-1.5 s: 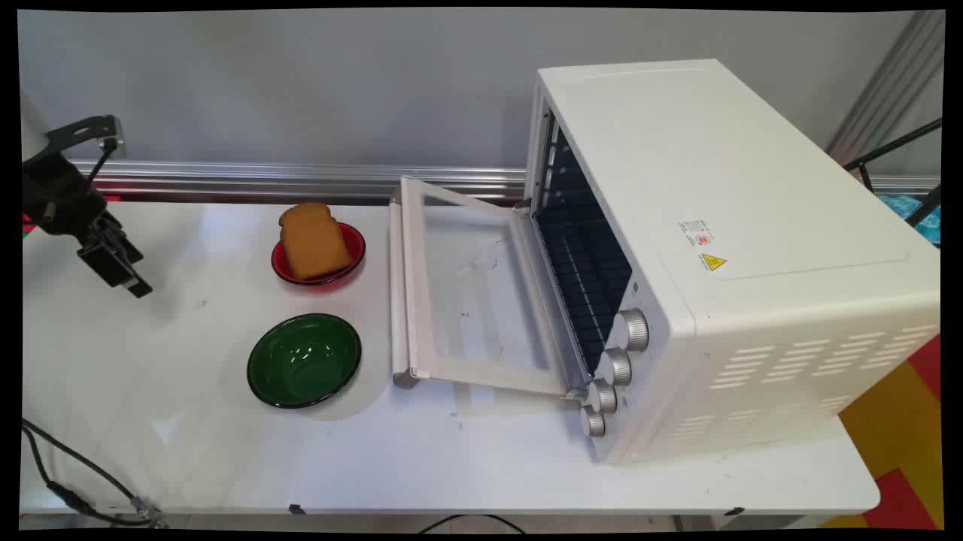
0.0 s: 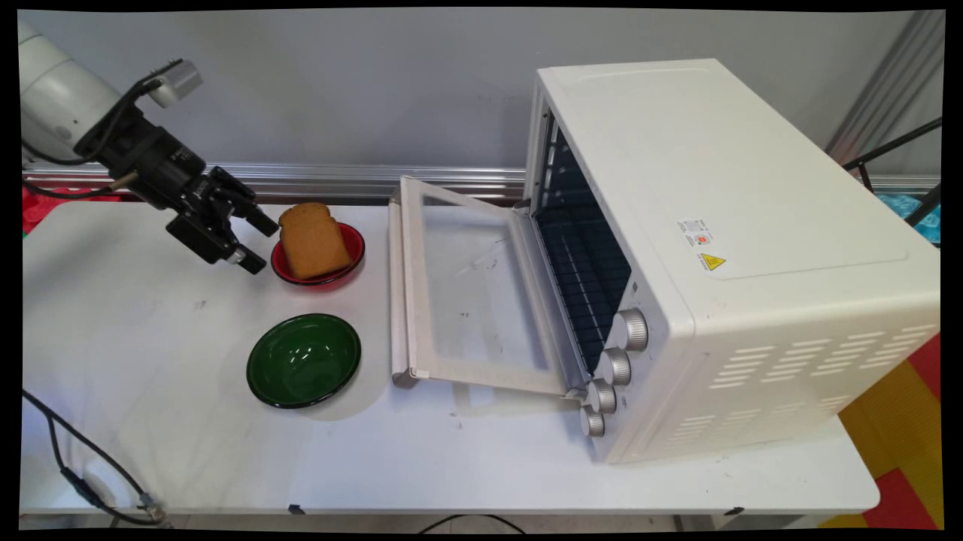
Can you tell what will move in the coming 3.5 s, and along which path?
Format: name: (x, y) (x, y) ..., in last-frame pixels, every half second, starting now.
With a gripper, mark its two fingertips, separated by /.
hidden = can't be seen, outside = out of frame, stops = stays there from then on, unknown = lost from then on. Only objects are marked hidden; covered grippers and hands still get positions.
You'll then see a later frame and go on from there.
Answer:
white oven door with glass window: (471, 290) (471, 290) (471, 290) (471, 290) (471, 290) (471, 290) (472, 285) (484, 269)
black robot gripper: (259, 267)/(274, 230) (283, 273)/(293, 246) (307, 279)/(313, 263) (332, 285)/(333, 279) (364, 299)/(366, 293) (395, 306)/(397, 300) (414, 289)/(416, 283) (434, 262)/(435, 256)

